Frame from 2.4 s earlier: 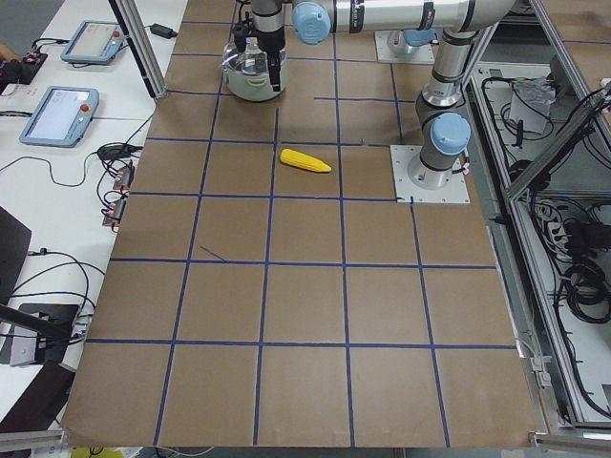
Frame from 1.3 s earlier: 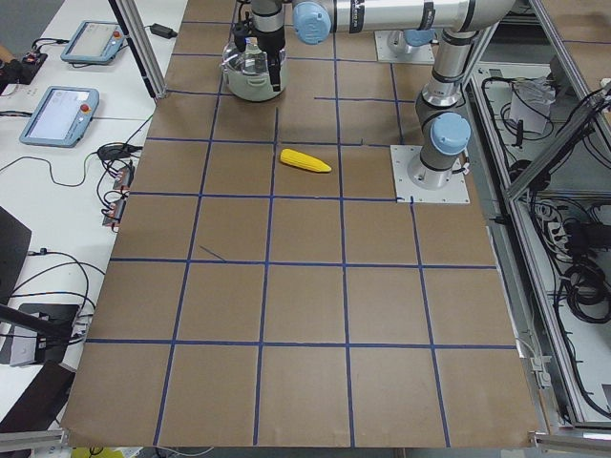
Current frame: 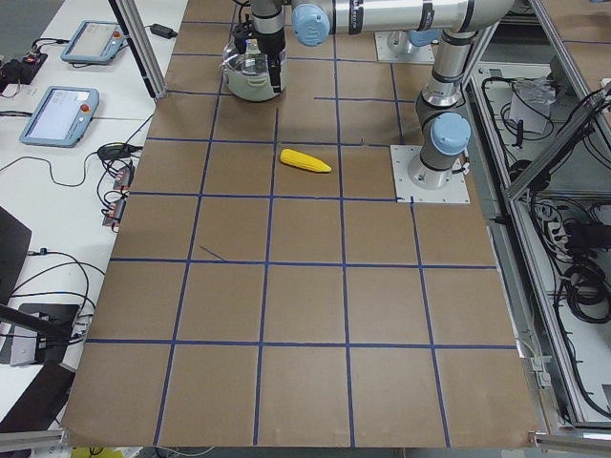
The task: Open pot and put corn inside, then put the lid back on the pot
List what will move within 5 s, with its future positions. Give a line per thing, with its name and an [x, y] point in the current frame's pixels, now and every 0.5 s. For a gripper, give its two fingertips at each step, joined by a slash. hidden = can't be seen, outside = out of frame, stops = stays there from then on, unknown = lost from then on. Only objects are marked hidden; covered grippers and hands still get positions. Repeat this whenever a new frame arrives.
glass pot lid: [253, 53] [253, 53] [253, 53] [253, 53] [253, 53] [253, 53] [251, 50] [246, 39] hidden hidden hidden
robot's left gripper: [278, 93]/[277, 73] [278, 93]/[277, 74] [285, 99]/[284, 80] [283, 117]/[286, 98] [284, 139]/[291, 122] [289, 152]/[295, 135] [294, 160]/[300, 143] [293, 161]/[299, 143] [293, 162]/[299, 144] [293, 166]/[299, 148] [294, 165]/[298, 152]
robot's right gripper: [273, 7]/outside [253, 31]/[252, 17] [248, 46]/[247, 32] [252, 54]/[251, 40] [255, 55]/[253, 41] [254, 54]/[253, 46] [251, 50]/[250, 43] [242, 26]/[241, 18] outside outside outside

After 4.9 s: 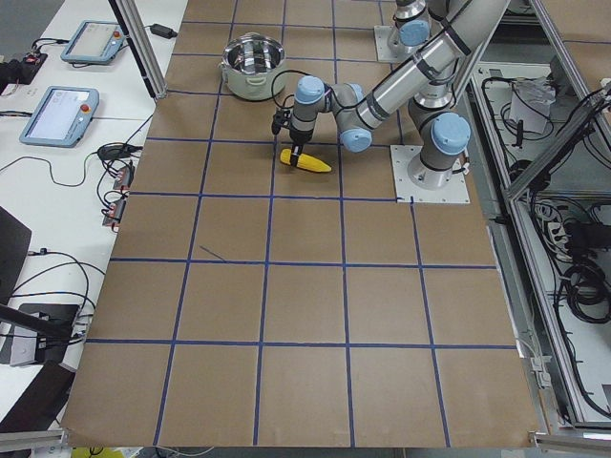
yellow corn cob: [305, 161] [300, 134] [295, 107] [287, 79] [268, 48] [260, 37] [255, 48] [254, 64] stops
robot's left gripper: [294, 166]/[299, 149] [292, 159]/[293, 153] [289, 134]/[290, 130] [279, 83]/[278, 79] [259, 52]/[258, 48] [248, 36]/[247, 33] [250, 40]/[247, 33] [254, 44]/[249, 27] [246, 48]/[248, 30] [257, 66]/[260, 45] [287, 86]/[287, 64]
robot's right gripper: outside outside outside outside outside outside outside outside outside [237, 6]/outside [239, 25]/[237, 18]

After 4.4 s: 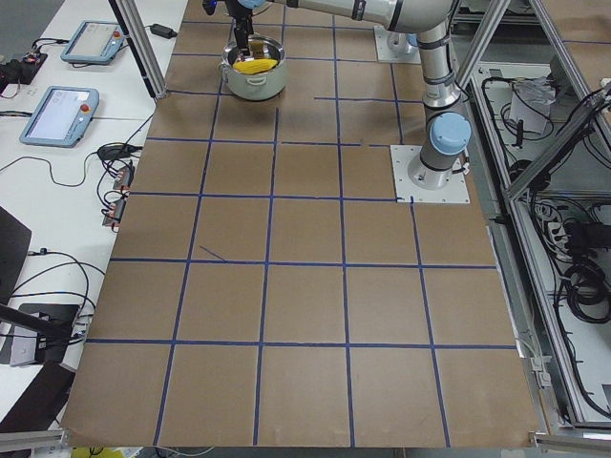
glass pot lid: hidden [237, 27] [238, 34] [240, 42] [242, 48] [246, 51] [247, 51] stops
robot's left gripper: [253, 63]/[256, 42] [285, 83]/[284, 62] [285, 95]/[285, 75] [284, 91]/[282, 71] [279, 91]/[277, 70] stops
robot's right gripper: [238, 3]/outside [238, 23]/[237, 15] [239, 34]/[238, 27] [241, 43]/[239, 36] [243, 45]/[241, 39] [246, 48]/[244, 41] [247, 48]/[245, 41] stops

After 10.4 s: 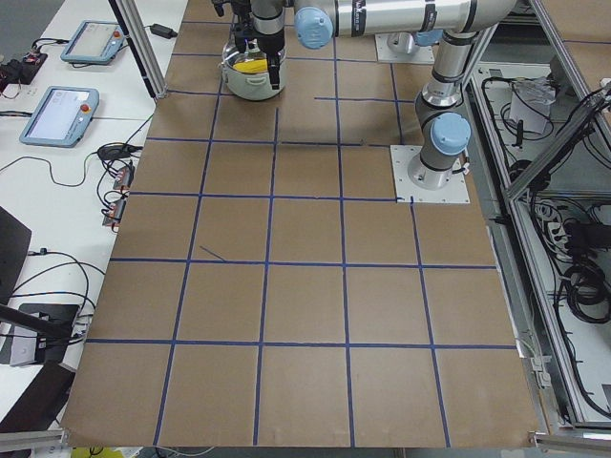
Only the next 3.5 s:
robot's right gripper: [254, 51]/[251, 41] [245, 42]/[242, 30] [236, 21]/[235, 8] [245, 1]/outside outside outside outside outside

